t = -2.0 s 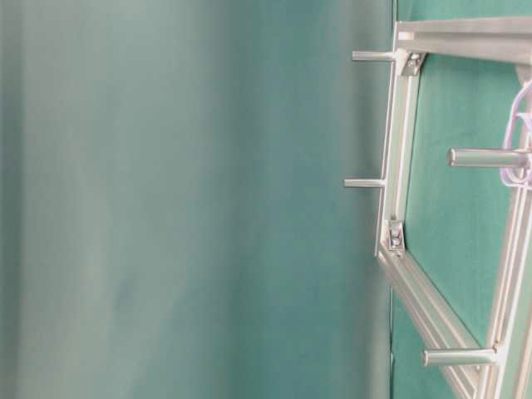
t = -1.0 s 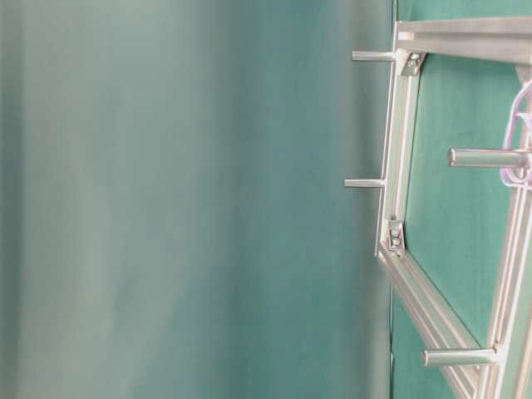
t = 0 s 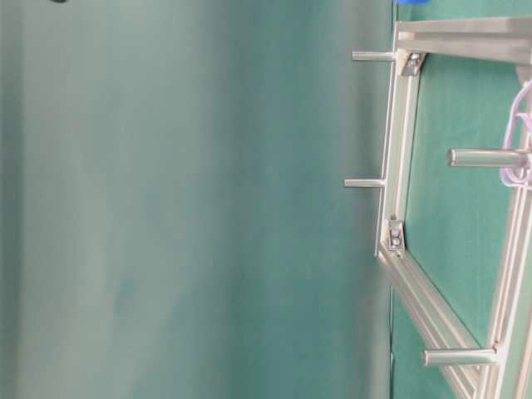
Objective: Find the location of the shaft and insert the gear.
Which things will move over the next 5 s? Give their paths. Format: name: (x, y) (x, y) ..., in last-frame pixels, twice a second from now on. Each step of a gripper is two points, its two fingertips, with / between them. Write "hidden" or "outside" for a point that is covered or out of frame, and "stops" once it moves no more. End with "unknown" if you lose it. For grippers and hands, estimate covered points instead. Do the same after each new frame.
blue plastic gear: (412, 1) (395, 18) (409, 73) (438, 102) (456, 123) (457, 161) (450, 188) (440, 194) (439, 175) (450, 167) (470, 159)
black robot gripper: outside outside (403, 62)/(391, 72) (435, 100)/(417, 105) (455, 122)/(434, 126) (455, 161)/(435, 162) (449, 190)/(429, 188) (439, 199)/(421, 196) (437, 177)/(419, 176) (450, 167)/(430, 168) (475, 157)/(448, 161)

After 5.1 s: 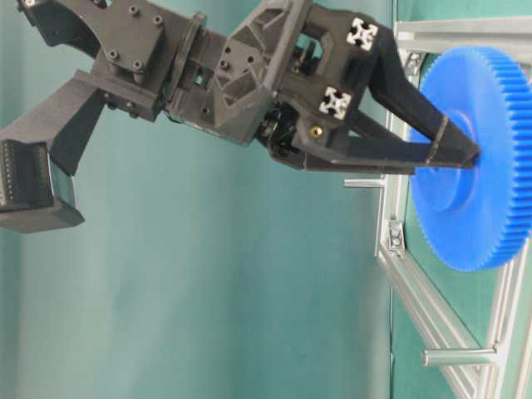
blue plastic gear: (474, 158) (470, 167) (460, 162) (451, 157) (450, 158) (453, 156) (462, 151) (471, 145) (482, 144) (494, 146) (505, 148)
black robot gripper: (479, 155)/(451, 160) (472, 164)/(447, 169) (460, 162)/(438, 165) (449, 160)/(430, 162) (448, 162)/(429, 163) (451, 160)/(431, 161) (460, 151)/(439, 154) (469, 142)/(447, 147) (485, 140)/(461, 145) (506, 143)/(479, 147) (513, 147)/(484, 149)

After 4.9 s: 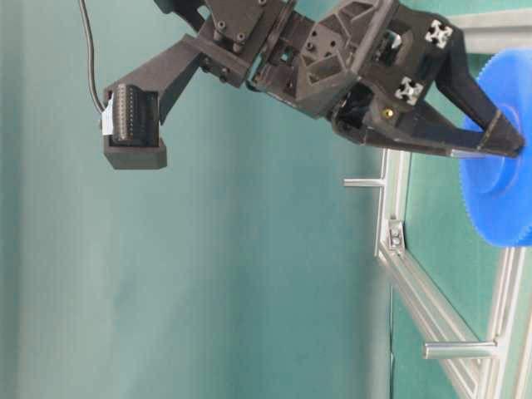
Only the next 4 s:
black robot gripper: (523, 146)/(494, 149) (470, 149)/(439, 151) (417, 152)/(384, 154) (339, 137)/(316, 142) (342, 107)/(319, 118) (348, 66)/(325, 82) (355, 40)/(334, 53) (362, 15)/(343, 25) (366, 0)/(348, 8)

